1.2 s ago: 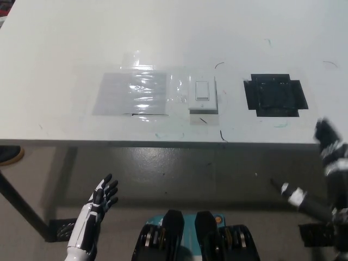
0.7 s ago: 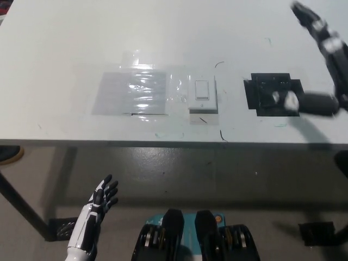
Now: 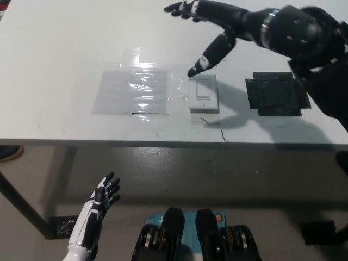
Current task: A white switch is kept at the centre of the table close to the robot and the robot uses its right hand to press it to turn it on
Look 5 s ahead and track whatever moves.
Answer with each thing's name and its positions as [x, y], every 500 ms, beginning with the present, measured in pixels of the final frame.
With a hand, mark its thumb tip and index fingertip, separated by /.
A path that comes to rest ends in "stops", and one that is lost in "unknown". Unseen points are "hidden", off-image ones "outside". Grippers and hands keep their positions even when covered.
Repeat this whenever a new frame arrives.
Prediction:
left robot hand: [102, 187]/[113, 172] [105, 185]/[116, 169] [105, 185]/[117, 169] stops
right robot hand: [189, 76]/[164, 9] [186, 96]/[159, 42] [195, 106]/[171, 59] [204, 108]/[183, 64] [207, 119]/[186, 76] [210, 129]/[189, 88] [213, 131]/[193, 91] [214, 132]/[194, 93] [211, 114]/[191, 74] [248, 52]/[255, 25] outside

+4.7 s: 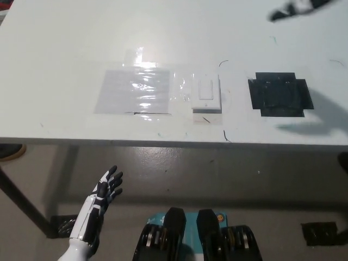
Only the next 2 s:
left robot hand: [105, 182]/[116, 166] [107, 182]/[118, 166] [109, 171]/[119, 155] [109, 169]/[120, 154] [110, 167]/[121, 151]
right robot hand: [270, 19]/[294, 0] outside [297, 207]/[326, 116] [258, 207]/[282, 150] [250, 215]/[277, 162]

